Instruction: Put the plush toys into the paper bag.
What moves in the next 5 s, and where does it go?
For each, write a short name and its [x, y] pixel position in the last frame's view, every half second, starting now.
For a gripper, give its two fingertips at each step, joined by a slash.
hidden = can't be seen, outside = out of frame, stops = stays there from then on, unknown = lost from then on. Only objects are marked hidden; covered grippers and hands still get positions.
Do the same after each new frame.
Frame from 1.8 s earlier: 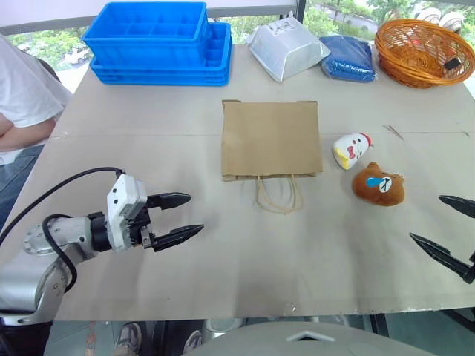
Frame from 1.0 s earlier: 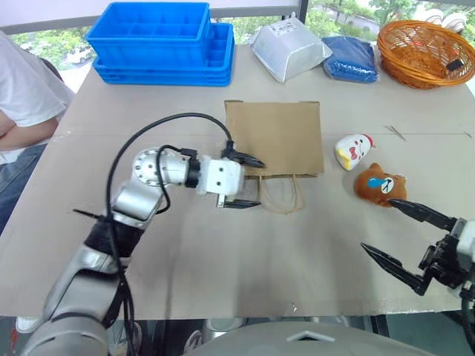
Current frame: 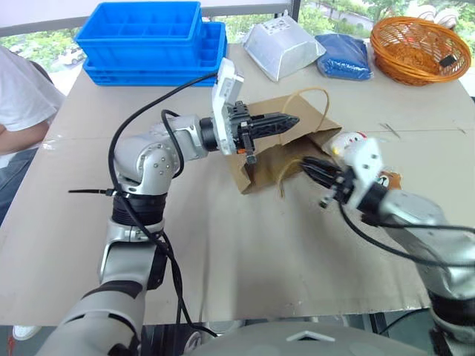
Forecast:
brown paper bag: [278, 142] [275, 142] [271, 143] [253, 147] [235, 148] [229, 151] [230, 155] [231, 151] [234, 154] [244, 156] [229, 141]
white chicken plush toy: [350, 150] [350, 150] [350, 150] [350, 150] [350, 150] [350, 150] [350, 150] [350, 148] [348, 140] [335, 96] [261, 159]
left gripper: [299, 119]/[299, 121] [300, 119]/[300, 121] [301, 118]/[301, 120] [300, 115]/[300, 117] [279, 97]/[279, 100] [256, 91]/[257, 94] [272, 114]/[272, 117] [279, 112]/[279, 114] [272, 117]/[272, 120] [275, 110]/[275, 113] [283, 103]/[283, 106]
right gripper: [303, 159]/[301, 164] [304, 159]/[302, 163] [309, 147]/[307, 151] [281, 157]/[279, 161] [259, 170]/[258, 175] [269, 161]/[268, 165] [324, 137]/[307, 148] [377, 131]/[345, 148] [355, 125]/[337, 137] [342, 79]/[322, 91] [250, 154]/[249, 168]

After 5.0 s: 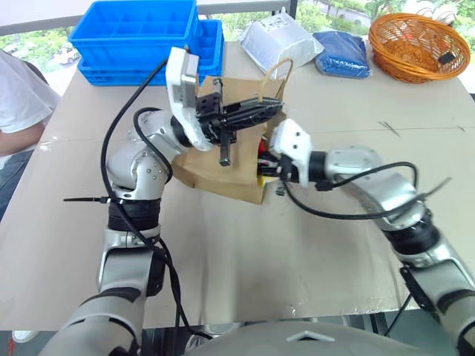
brown paper bag: [229, 141] [231, 153] [235, 160] [235, 161] [233, 159] [232, 159] [232, 163] [240, 165] [254, 159] [294, 145] [286, 137]
brown bear plush toy: [378, 185] [378, 185] [379, 183] [372, 151] [310, 148] [264, 162] [257, 174] [265, 186] [267, 174] [281, 168] [258, 137]
left gripper: [283, 103]/[283, 106] [275, 119]/[275, 122] [278, 127]/[278, 130] [278, 126]/[278, 129] [274, 120]/[274, 123] [273, 122]/[273, 125] [275, 129]/[275, 132] [283, 129]/[283, 132] [270, 115]/[270, 118] [257, 96]/[257, 98] [264, 62]/[264, 65]
right gripper: [250, 154]/[249, 168] [302, 129]/[284, 163] [360, 154]/[340, 182] [380, 146]/[366, 165] [315, 140]/[308, 155] [272, 145]/[271, 168] [299, 153]/[291, 179] [317, 177]/[309, 186] [321, 133]/[319, 136] [317, 42]/[315, 46] [298, 47]/[297, 51]

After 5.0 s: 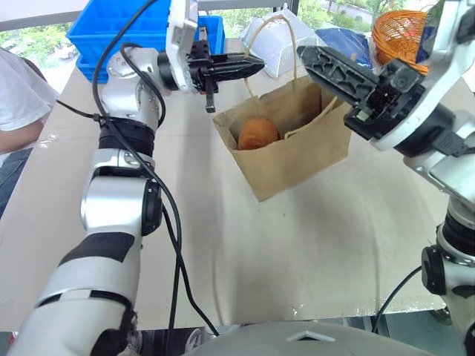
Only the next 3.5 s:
brown paper bag: [286, 137] [298, 142] [303, 142] [308, 141] [312, 140] [298, 149] [285, 157] [276, 162]
brown bear plush toy: [258, 137] [295, 150] [299, 146] [303, 143] [306, 138] [295, 145] [284, 152] [278, 157]
left gripper: [264, 62]/[264, 65] [265, 79]/[269, 101] [269, 103]/[274, 127] [273, 126]/[278, 153] [278, 140]/[289, 168] [258, 142]/[269, 171] [238, 144]/[249, 174] [215, 148]/[223, 176]
right gripper: [298, 47]/[297, 51] [315, 105]/[304, 113] [300, 127]/[292, 133] [285, 149]/[281, 154] [265, 167]/[264, 171] [307, 175]/[300, 195] [349, 183]/[335, 219] [384, 186]/[366, 231]

